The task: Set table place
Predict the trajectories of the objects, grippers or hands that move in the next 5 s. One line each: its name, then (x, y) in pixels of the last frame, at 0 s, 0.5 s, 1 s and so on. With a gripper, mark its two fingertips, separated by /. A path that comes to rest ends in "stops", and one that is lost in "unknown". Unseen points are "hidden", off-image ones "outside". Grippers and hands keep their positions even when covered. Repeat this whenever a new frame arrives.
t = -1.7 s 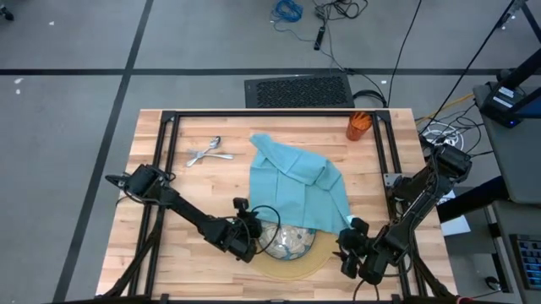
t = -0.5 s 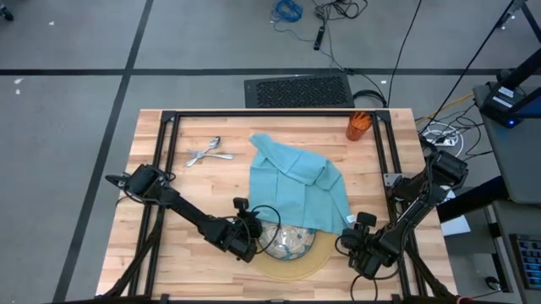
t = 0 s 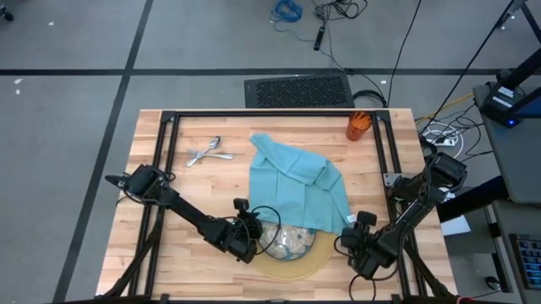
turquoise cloth napkin: (297, 187) (297, 187) (297, 187) (297, 187) (283, 193) (269, 174) (268, 138) (272, 115) (278, 102) (276, 109) (277, 129)
robot's left gripper: (260, 213)/(260, 213) (261, 215)/(261, 215) (262, 216)/(262, 216) (261, 212)/(261, 212) (251, 188)/(251, 188) (232, 152)/(232, 152) (201, 92)/(201, 92) (217, 70)/(217, 70) (223, 52)/(223, 52) (231, 86)/(231, 86) (240, 122)/(240, 122)
robot's right gripper: (349, 239)/(352, 229) (351, 230)/(354, 221) (351, 220)/(352, 218) (343, 220)/(343, 220) (333, 214)/(333, 214) (320, 162)/(320, 162) (340, 96)/(340, 96) (331, 73)/(331, 73) (338, 57)/(338, 57) (333, 101)/(333, 101) (337, 148)/(337, 148)

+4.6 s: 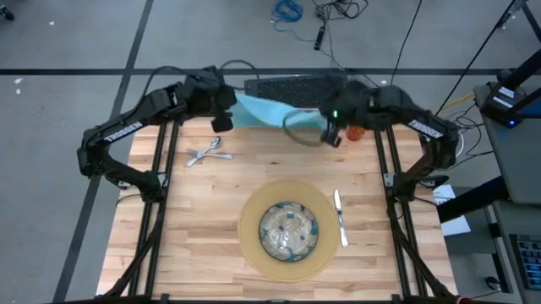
turquoise cloth napkin: (275, 111) (278, 133) (281, 154) (285, 176) (284, 182) (283, 188) (283, 192) (283, 196) (283, 199) stops
robot's left gripper: (233, 93)/(233, 93) (240, 130)/(240, 130) (238, 164)/(238, 164) (237, 182)/(237, 182) (236, 201)/(236, 201) (236, 215)/(236, 215) (235, 220)/(235, 220) (235, 229)/(233, 237) (235, 229)/(233, 241) (232, 236)/(229, 248) (231, 237)/(229, 248)
robot's right gripper: (331, 112)/(331, 112) (337, 157)/(337, 157) (336, 191)/(336, 191) (339, 212)/(339, 212) (333, 226)/(333, 226) (329, 238)/(329, 238) (329, 245)/(329, 245) (329, 248)/(329, 248) (331, 261)/(332, 254) (329, 252)/(332, 240) (328, 251)/(330, 240)

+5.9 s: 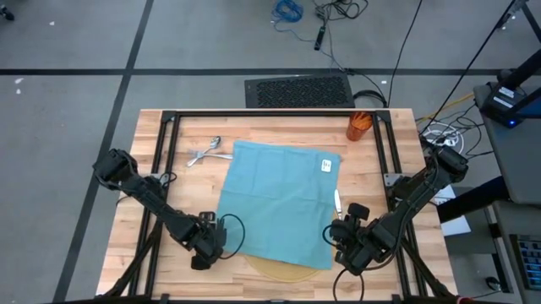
turquoise cloth napkin: (278, 203) (278, 203) (278, 203) (278, 203) (278, 203) (278, 203) (278, 203) (276, 203) (276, 200) (277, 194) (280, 185)
robot's left gripper: (211, 237)/(210, 248) (218, 234)/(217, 246) (217, 242)/(216, 253) (212, 240)/(212, 251) (215, 241)/(215, 253) (217, 240)/(217, 251) (218, 242)/(219, 243) (217, 239)/(217, 239) (218, 235)/(218, 235) (218, 209)/(218, 209) (225, 183)/(225, 183)
robot's right gripper: (335, 237)/(339, 226) (327, 253)/(330, 242) (323, 280)/(323, 269) (318, 283)/(318, 274) (328, 275)/(329, 266) (327, 271)/(329, 262) (328, 262)/(328, 261) (327, 258)/(327, 258) (324, 254)/(324, 254) (330, 232)/(330, 232) (325, 209)/(325, 209)

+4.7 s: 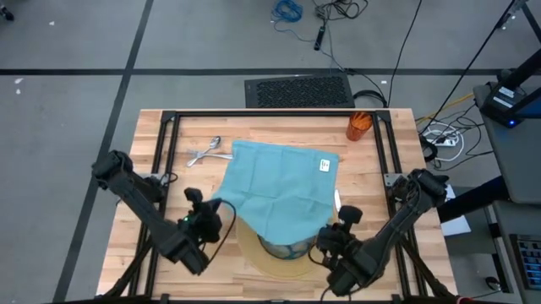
turquoise cloth napkin: (277, 191) (281, 181) (283, 177) (283, 173) stops
robot's left gripper: (221, 198)/(221, 198) (228, 176)/(228, 176) (243, 156)/(243, 156) (247, 140)/(247, 140) (242, 137)/(242, 137) (243, 139)/(243, 139) (241, 135)/(241, 135) (244, 134)/(244, 134) (242, 134)/(243, 134) (236, 127)/(240, 136) (226, 148)/(231, 155)
robot's right gripper: (327, 225)/(327, 225) (332, 197)/(332, 197) (340, 178)/(340, 178) (339, 164)/(339, 164) (334, 156)/(334, 156) (334, 150)/(334, 150) (333, 151)/(333, 151) (336, 148)/(336, 148) (337, 146)/(338, 145) (340, 147)/(345, 141) (334, 179)/(338, 176)

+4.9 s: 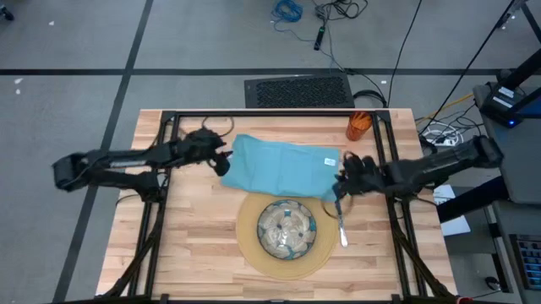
robot's left gripper: (228, 144)/(233, 151) (220, 170)/(224, 175) (220, 180)/(224, 184) (221, 181)/(225, 186) (221, 180)/(225, 185) (222, 179)/(226, 184) (226, 177)/(230, 182) (228, 185)/(228, 186) stops
robot's right gripper: (335, 174)/(340, 170) (334, 196)/(337, 193) (336, 201)/(339, 199) (336, 201)/(339, 199) (332, 200)/(334, 198) (332, 196)/(332, 196) (332, 196)/(332, 196) (334, 198)/(334, 198) (337, 203)/(337, 203) stops

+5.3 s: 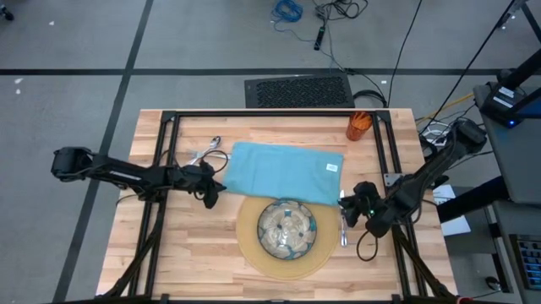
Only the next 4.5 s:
robot's left gripper: (226, 188)/(226, 188) (225, 189)/(225, 189) (226, 188)/(226, 188) (225, 188)/(225, 188) (225, 189)/(225, 189) (226, 189)/(226, 189) (227, 191)/(227, 191) (234, 187)/(234, 187) (244, 185)/(244, 185) (260, 170)/(260, 170)
robot's right gripper: (338, 202)/(340, 199) (328, 195)/(330, 192) (314, 188)/(316, 185) (279, 159)/(280, 156) (254, 147)/(254, 144) (243, 137)/(244, 135) (250, 150)/(251, 148) (253, 154)/(254, 152) (257, 151)/(257, 149) (300, 171)/(299, 168)

